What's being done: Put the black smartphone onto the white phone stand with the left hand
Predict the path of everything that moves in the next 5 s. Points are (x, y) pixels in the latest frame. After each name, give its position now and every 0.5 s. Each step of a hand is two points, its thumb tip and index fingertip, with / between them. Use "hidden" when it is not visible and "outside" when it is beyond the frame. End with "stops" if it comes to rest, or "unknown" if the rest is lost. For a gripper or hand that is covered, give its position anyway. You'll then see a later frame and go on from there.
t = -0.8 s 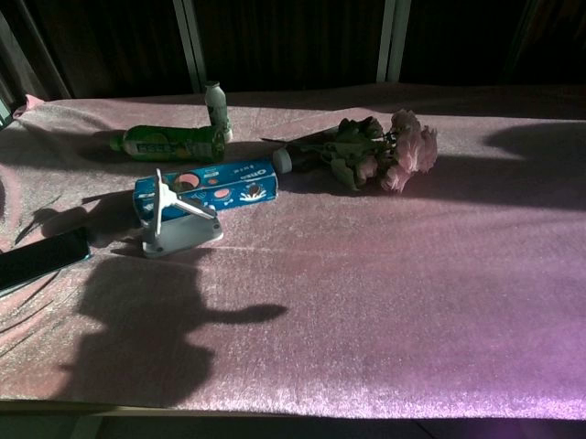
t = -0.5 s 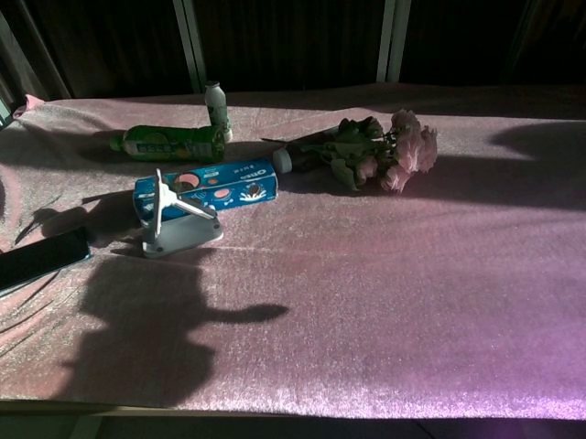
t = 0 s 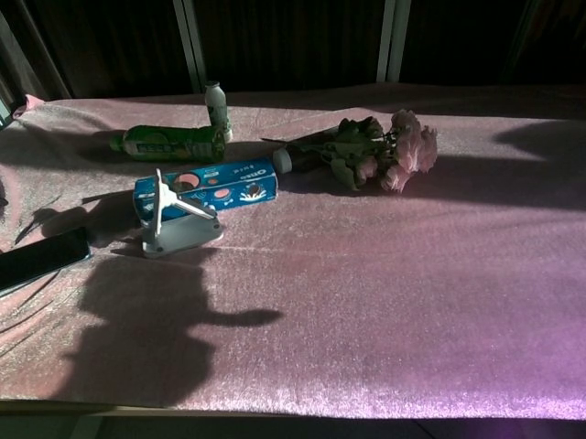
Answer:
black smartphone: (39, 261) (39, 261) (36, 259) (34, 257) (30, 240) (12, 174) (26, 128) (104, 140) (139, 156) (149, 167) (150, 177)
left robot hand: outside (12, 294)/(48, 222) (23, 287)/(49, 232) (24, 284)/(50, 234) (19, 269)/(46, 220) outside (41, 145)/(43, 80) (110, 163)/(108, 96) (144, 178)/(138, 116) (153, 186)/(146, 127) (153, 198)/(148, 137)

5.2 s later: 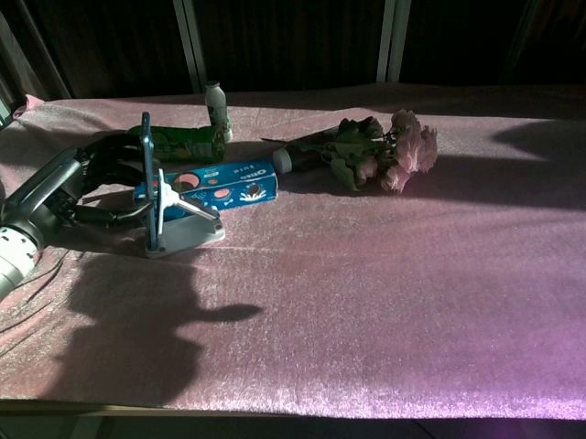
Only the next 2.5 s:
left robot hand: (152, 204)/(148, 142) (156, 207)/(156, 147) (158, 207)/(158, 149) (157, 207)/(153, 143) (134, 207)/(128, 127) (101, 202)/(103, 113)

